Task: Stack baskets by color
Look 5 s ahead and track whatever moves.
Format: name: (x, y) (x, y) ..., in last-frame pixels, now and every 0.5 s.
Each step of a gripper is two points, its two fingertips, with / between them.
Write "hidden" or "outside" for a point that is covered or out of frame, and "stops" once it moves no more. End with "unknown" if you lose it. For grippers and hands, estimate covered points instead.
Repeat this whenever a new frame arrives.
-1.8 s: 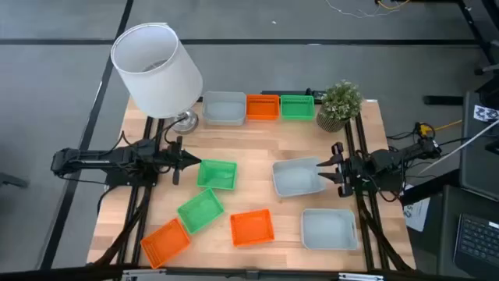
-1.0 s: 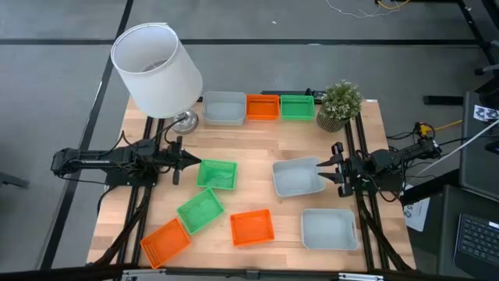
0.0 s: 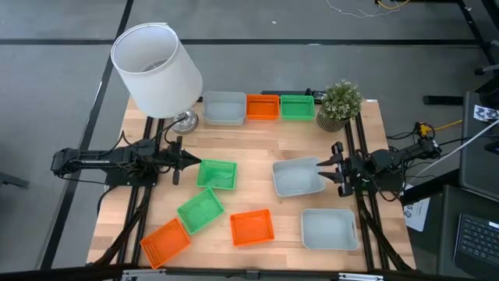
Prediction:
robot's right gripper: (318, 173)/(317, 166) (318, 180)/(315, 174) (319, 180)/(316, 173) (319, 185)/(316, 177) (311, 185)/(308, 178) (306, 187)/(303, 180) (310, 193)/(305, 185) (276, 188)/(275, 180) (273, 179)/(275, 172) (282, 172)/(283, 166) (291, 158)/(292, 151)

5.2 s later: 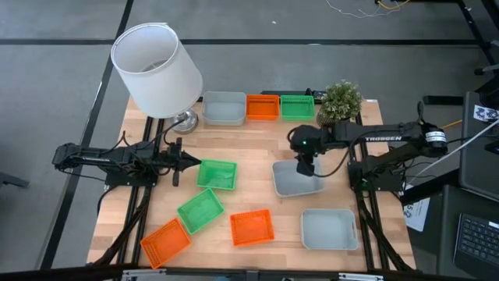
gray basket: (299, 176) (299, 176) (294, 174) (272, 163) (261, 160) (253, 158) stops
robot's right gripper: (296, 159)/(297, 153) (303, 173)/(305, 167) (283, 177)/(285, 172) (245, 155)/(246, 149) (249, 160)/(251, 155) (288, 154)/(291, 148) (311, 127)/(316, 121) (329, 126)/(335, 122) (324, 133)/(330, 130) stops

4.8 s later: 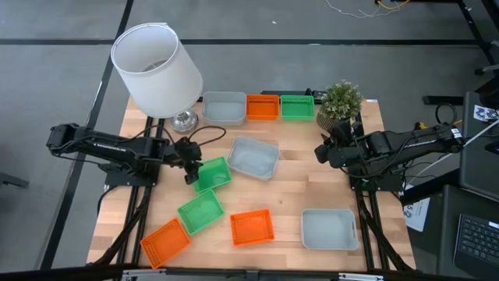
green basket: (211, 174) (216, 168) (222, 161) (254, 157) (284, 167) (300, 162) (294, 151) (293, 157) stops
robot's left gripper: (203, 160)/(204, 165) (201, 163)/(202, 168) (199, 162)/(199, 162) (248, 145)/(248, 145) (294, 161)/(294, 161) (290, 150)/(290, 150) (289, 142)/(289, 143) (293, 141)/(294, 145) (247, 163)/(246, 167) (210, 147)/(210, 151) (200, 153)/(200, 157)
robot's right gripper: (322, 135)/(327, 131) (321, 136)/(327, 132) (321, 136)/(327, 132) (321, 134)/(327, 131) (340, 101)/(347, 98) (339, 99)/(347, 96) (335, 104)/(342, 100) (332, 107)/(339, 104) (326, 119)/(332, 115) (320, 133)/(325, 128) (304, 143)/(309, 137)

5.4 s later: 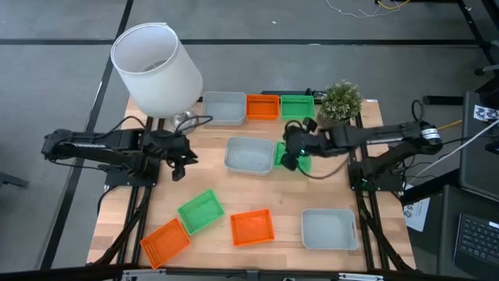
green basket: (293, 157) (293, 157) (293, 157) (293, 157) (293, 153) (292, 149) (292, 145) (293, 95) (296, 85) (297, 97) (298, 100)
robot's left gripper: (199, 158)/(199, 161) (219, 157)/(219, 161) (213, 164)/(213, 168) (211, 165)/(212, 168) (212, 163)/(212, 166) (212, 163)/(212, 166) (212, 159)/(212, 163) stops
robot's right gripper: (283, 144)/(287, 138) (290, 138)/(294, 133) (270, 145)/(273, 139) (277, 144)/(280, 139) (290, 146)/(293, 140) (293, 151)/(295, 145) (296, 134)/(296, 134) (296, 70)/(296, 70) (297, 80)/(297, 80) (295, 92)/(295, 92) (297, 94)/(297, 94)

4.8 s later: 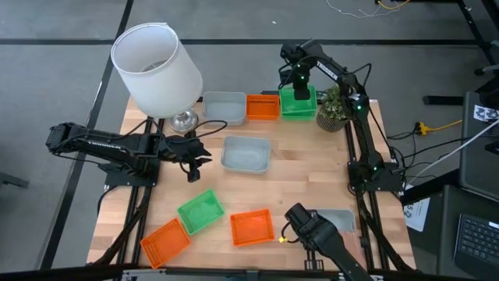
robot's right gripper: (298, 93)/(298, 93) (297, 93)/(297, 93) (298, 98)/(298, 98) (301, 98)/(301, 97) (298, 94)/(298, 92) (297, 96)/(297, 96) (296, 97)/(296, 96) (300, 103)/(300, 103) stops

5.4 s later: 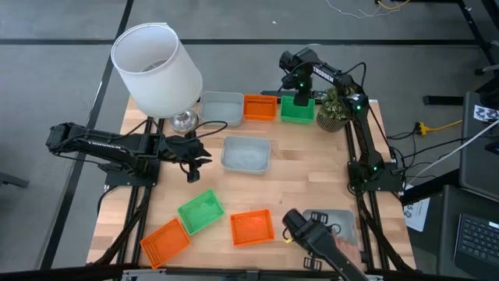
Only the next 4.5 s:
gray basket: (329, 229) (329, 229) (329, 229) (329, 229) (329, 229) (329, 229) (329, 229) (327, 216) (315, 194) (301, 184)
robot's right gripper: (305, 101)/(306, 93) (301, 103)/(303, 95) (299, 135)/(302, 129) (299, 129)/(301, 122) (293, 144)/(296, 138) (300, 184)/(304, 176) (313, 234)/(319, 226) (317, 218)/(323, 211) (297, 183)/(304, 177) (278, 173)/(284, 167)

